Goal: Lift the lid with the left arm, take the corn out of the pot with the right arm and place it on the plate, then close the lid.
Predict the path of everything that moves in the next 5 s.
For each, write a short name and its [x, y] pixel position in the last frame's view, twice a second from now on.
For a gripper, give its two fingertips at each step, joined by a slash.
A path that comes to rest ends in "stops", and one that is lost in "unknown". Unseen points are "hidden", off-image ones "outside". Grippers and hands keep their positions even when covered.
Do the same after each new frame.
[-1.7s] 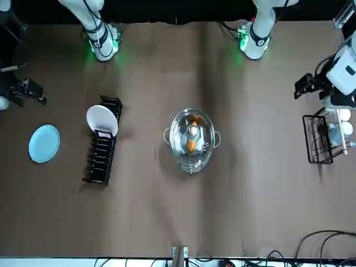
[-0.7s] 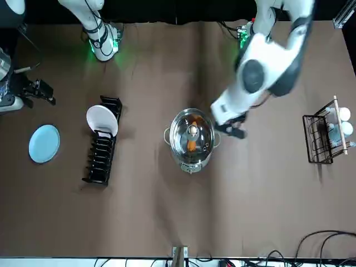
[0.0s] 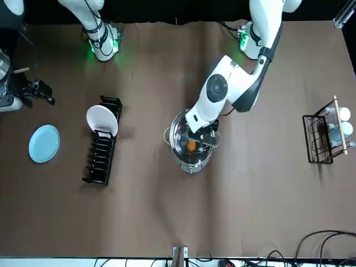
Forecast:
glass pot lid: [192, 133] [192, 133] [192, 133] [192, 133] [192, 133] [192, 134] [217, 143] [260, 147] [278, 149] stops
left gripper: [53, 105]/[54, 100] [55, 104]/[56, 100] [57, 104]/[58, 100] [57, 104]/[58, 100] [57, 104]/[58, 100] [59, 104]/[60, 100] [76, 105]/[78, 100] [117, 117]/[119, 110] [155, 125]/[158, 116] [182, 128]/[185, 119] [194, 135]/[198, 127]
right gripper: [191, 136]/[189, 130] [193, 136]/[189, 129] [194, 136]/[189, 129] [195, 135]/[190, 129] [195, 133]/[190, 129] [195, 134]/[190, 129] [216, 140]/[212, 134] [259, 147]/[256, 141] [278, 152]/[275, 146] [280, 154]/[277, 148] [279, 155]/[277, 149]

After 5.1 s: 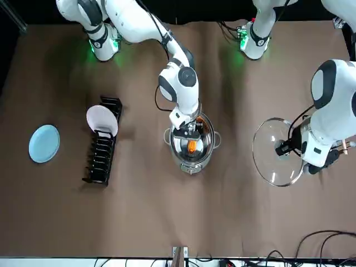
glass pot lid: [279, 152] [275, 151] [272, 151] [269, 151] [256, 148] [233, 146] [202, 142] [193, 137] stops
orange corn cob: [193, 137] [193, 137] [192, 137] [191, 136] [186, 132] [170, 131] [109, 145] [44, 148] [23, 141] [24, 141] [36, 147]
left gripper: [195, 136]/[199, 128] [191, 137]/[198, 133] [188, 138]/[196, 136] [188, 136]/[195, 136] [183, 132]/[190, 132] [166, 131]/[175, 131] [107, 147]/[116, 143] [46, 151]/[51, 145] [25, 144]/[30, 139] [26, 143]/[31, 139] [37, 150]/[41, 145]
right gripper: [279, 155]/[276, 149] [275, 153]/[272, 148] [272, 153]/[269, 147] [268, 151]/[266, 146] [254, 147]/[251, 142] [229, 142]/[226, 137] [201, 139]/[197, 133] [195, 134]/[190, 130] stops

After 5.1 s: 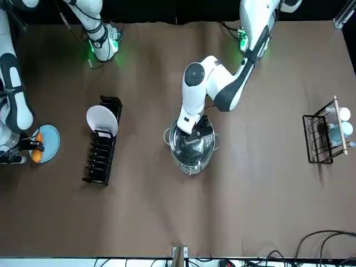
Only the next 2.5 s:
orange corn cob: [38, 147] [42, 145] stops
left gripper: [39, 150]/[43, 146] [43, 148]/[47, 144] [44, 148]/[48, 144] [46, 144]/[49, 140] [47, 141]/[49, 136] [48, 137]/[50, 132]
right gripper: [196, 136]/[189, 130] [209, 147]/[204, 138] [241, 134]/[236, 127] [253, 125]/[249, 118] [264, 117]/[262, 109] [275, 108]/[274, 101]

